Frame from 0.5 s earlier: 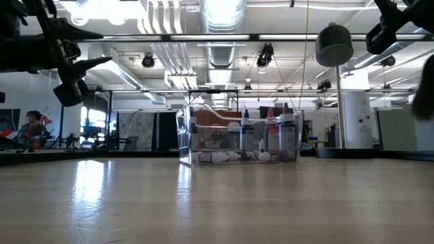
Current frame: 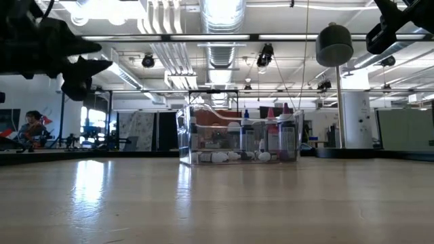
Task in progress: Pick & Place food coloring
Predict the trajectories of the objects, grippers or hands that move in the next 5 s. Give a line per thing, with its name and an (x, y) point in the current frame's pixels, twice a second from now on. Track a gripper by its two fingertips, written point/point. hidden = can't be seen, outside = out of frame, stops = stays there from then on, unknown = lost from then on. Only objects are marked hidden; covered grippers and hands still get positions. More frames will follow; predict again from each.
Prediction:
robot's left gripper: (109, 67)/(103, 56) (109, 74)/(103, 68) stops
robot's right gripper: outside outside outside outside outside (372, 9)/(354, 22) (356, 49)/(343, 56) (363, 45)/(348, 52) stops

